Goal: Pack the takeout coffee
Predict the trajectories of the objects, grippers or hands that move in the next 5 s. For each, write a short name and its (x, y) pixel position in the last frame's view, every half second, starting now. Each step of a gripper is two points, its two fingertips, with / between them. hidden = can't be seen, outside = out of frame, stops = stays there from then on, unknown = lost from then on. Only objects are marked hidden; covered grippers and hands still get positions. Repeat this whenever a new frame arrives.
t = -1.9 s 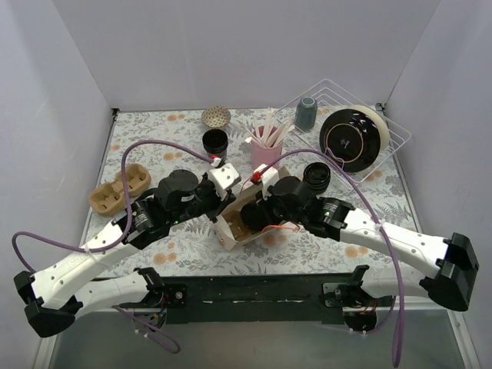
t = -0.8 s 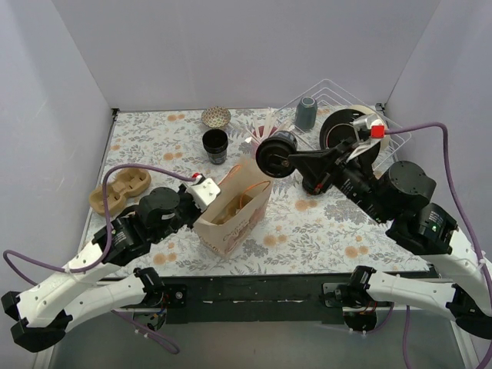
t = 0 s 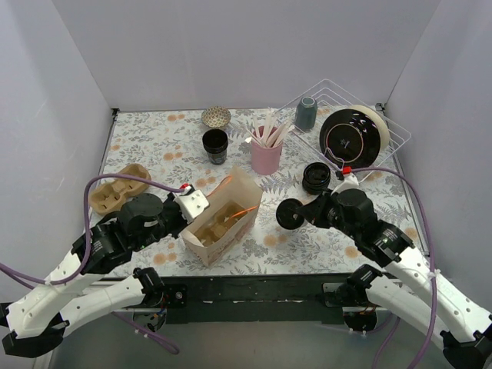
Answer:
paper bag with orange handles: (223, 216) (226, 216) (228, 216) (229, 215) (230, 217) (228, 218) (227, 219) (226, 220) (226, 220) (230, 222) (235, 223)
black lidded coffee cup: (291, 214) (293, 226) (303, 232) (304, 232) (304, 232) (304, 232) (304, 232) (304, 232) (301, 226) (294, 211) (286, 196)
brown cardboard cup carrier: (221, 226) (222, 227) (226, 226) (224, 223) (223, 221) (221, 220) (220, 222) (219, 223) (220, 223) (226, 225) (232, 226)
robot's left gripper: (195, 206)/(196, 208) (202, 205)/(203, 206) (204, 203)/(205, 205) (204, 198)/(206, 200) (204, 197)/(205, 199) (203, 196)/(204, 198) (201, 198)/(202, 200) (200, 199)/(201, 201) (201, 199)/(202, 201) (208, 205)/(209, 207) (216, 206)/(217, 208)
robot's right gripper: (300, 209)/(302, 209) (304, 228)/(306, 228) (313, 225)/(328, 232) (300, 210)/(326, 209) (299, 221)/(320, 210) (302, 224)/(317, 203) (298, 236)/(307, 214) (299, 237)/(309, 216) (301, 231)/(311, 213) (300, 173)/(315, 151) (297, 187)/(304, 156)

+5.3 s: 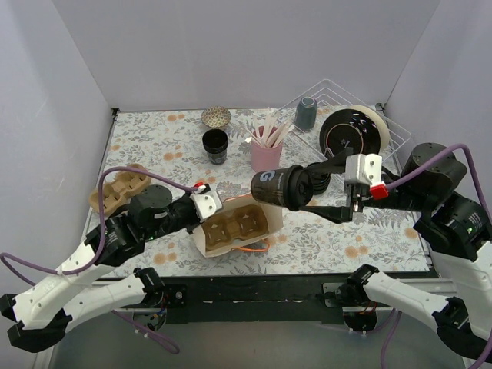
paper bag with orange handles: (237, 224) (244, 223) (253, 219) (259, 219) (259, 221) (257, 221) (255, 221) (253, 220) (250, 216) (248, 212) (246, 208)
black lidded coffee cup: (281, 188) (281, 204) hidden hidden hidden hidden hidden hidden hidden hidden hidden
brown cardboard cup carrier: (235, 227) (242, 226) (249, 222) (255, 216) (256, 212) (254, 212) (253, 211) (250, 211) hidden hidden hidden
robot's left gripper: (218, 204)/(219, 206) (226, 201)/(227, 203) (236, 192)/(237, 194) (241, 194)/(242, 196) (243, 198)/(243, 201) (237, 198)/(238, 200) (236, 202)/(237, 204) (238, 206)/(238, 208) (236, 210)/(237, 212) (240, 208)/(240, 210) (238, 206)/(239, 208)
robot's right gripper: (297, 203)/(301, 169) (299, 220)/(297, 186) (266, 230)/(260, 202) (277, 223)/(273, 199) (277, 224)/(273, 202) (274, 227)/(268, 206) (270, 224)/(266, 203) (266, 222)/(263, 201) (260, 213)/(256, 194) (256, 212)/(249, 195) (252, 209)/(248, 191)

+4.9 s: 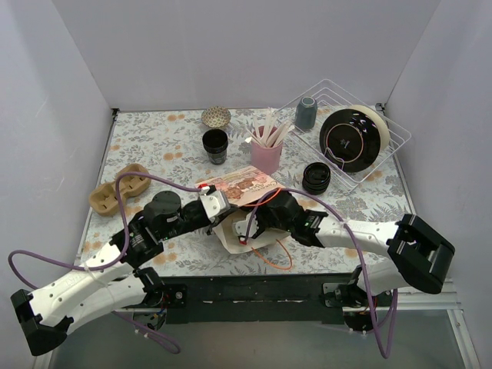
paper bag with orange handles: (246, 208) (247, 206) (248, 204) (250, 202) (254, 202) (257, 202) (260, 206) (262, 216) (263, 226) (264, 228) (268, 225)
black lidded coffee cup: hidden hidden hidden hidden hidden hidden (269, 204) (270, 213) (272, 221) (273, 224) (277, 223)
brown cardboard cup carrier: hidden hidden hidden hidden hidden hidden (256, 209) (259, 218) (261, 227) stops
robot's left gripper: (238, 207)/(239, 209) (237, 203)/(238, 205) (236, 201)/(237, 202) (236, 195)/(237, 197) (237, 192)/(238, 194) (237, 192)/(238, 194) (240, 181)/(241, 182) (243, 192)/(245, 193) (245, 201)/(246, 202) (242, 204)/(246, 207) (237, 193)/(254, 204)
robot's right gripper: (252, 209)/(247, 191) (252, 208)/(249, 189) (252, 206)/(249, 188) (255, 209)/(251, 184) (259, 206)/(256, 180) (257, 201)/(254, 172) (247, 182)/(258, 151) (253, 203)/(265, 179) (246, 201)/(263, 186) (251, 208)/(268, 196) (248, 206)/(266, 194)

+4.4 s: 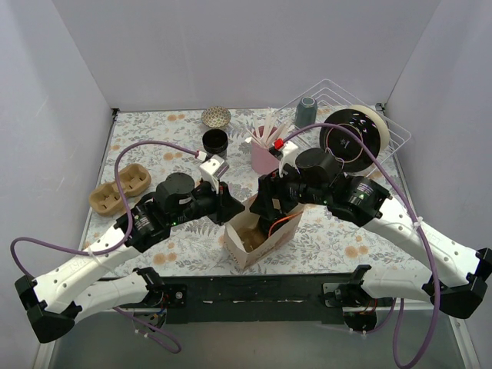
paper bag with orange handles: (264, 228) (267, 225) (268, 225) (274, 221) (282, 219) (282, 217) (285, 217) (290, 216) (292, 213) (294, 211) (295, 211)
black lidded coffee cup: (272, 224) (277, 223) (280, 221) (286, 224) (292, 226) (294, 223) (297, 220) (300, 222) (302, 217) stops
brown cardboard cup carrier: (262, 231) (264, 229) (264, 228) (270, 228) (276, 224) (279, 221) (282, 219) (285, 220) (287, 217) stops
robot's left gripper: (242, 205)/(245, 206) (238, 195)/(253, 206) (237, 188)/(256, 199) (243, 181)/(262, 193) (243, 175)/(263, 187) (247, 174)/(266, 188) (246, 173)/(265, 188) (244, 173)/(263, 188) (242, 176)/(261, 191) (242, 174)/(261, 188) (230, 159)/(253, 172)
robot's right gripper: (250, 207)/(268, 195) (248, 206)/(266, 194) (249, 215)/(267, 203) (252, 218)/(270, 205) (251, 208)/(269, 193) (252, 217)/(270, 203) (258, 202)/(280, 190) (261, 182)/(286, 173) (263, 172)/(288, 165) (262, 162)/(289, 154) (265, 166)/(291, 156)

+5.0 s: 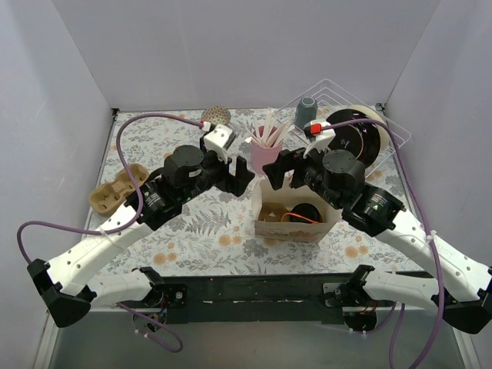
robot's left gripper: (231, 160)/(254, 173) (245, 161)/(256, 180) (262, 158)/(268, 178) (275, 161)/(275, 182) (281, 173)/(281, 184) (283, 178)/(283, 179) (283, 178)/(283, 180) (280, 177)/(280, 178) (277, 176)/(277, 177) (276, 174)/(276, 175) (274, 172)/(274, 174)
robot's right gripper: (264, 165)/(291, 156) (264, 181)/(287, 168) (267, 188)/(287, 173) (270, 191)/(290, 176) (270, 190)/(290, 175) (274, 197)/(294, 183) (280, 199)/(301, 187) (276, 221)/(288, 204) (276, 229)/(287, 215) (272, 234)/(283, 222) (277, 237)/(291, 226)

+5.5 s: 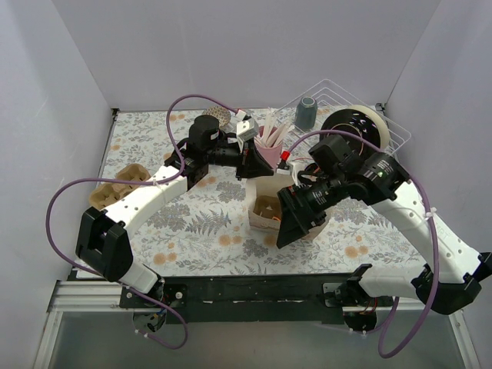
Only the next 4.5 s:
paper bag with orange handles: (288, 207) (287, 208) (281, 212) (272, 216) stops
brown cardboard cup carrier: (284, 213) (282, 214) (276, 218) (268, 224) stops
white wrapped straw: (277, 136) (277, 136) (277, 136) (277, 136) (277, 136) (277, 136) (277, 135) (279, 126) (286, 106) (299, 97)
robot's left gripper: (273, 171)/(274, 173) (273, 172)/(273, 173) (265, 180)/(265, 182) (251, 176)/(260, 195) (225, 136)/(251, 146) (191, 149)/(221, 154) (192, 154)/(222, 158) (186, 164)/(217, 166) (181, 168)/(212, 169) (181, 164)/(212, 166)
robot's right gripper: (277, 245)/(289, 235) (270, 240)/(282, 231) (257, 176)/(275, 161) (285, 97)/(313, 96) (295, 118)/(301, 119) (285, 124)/(291, 124) (288, 127)/(288, 127) (291, 114)/(291, 114) (299, 96)/(299, 96) (321, 80)/(321, 80)

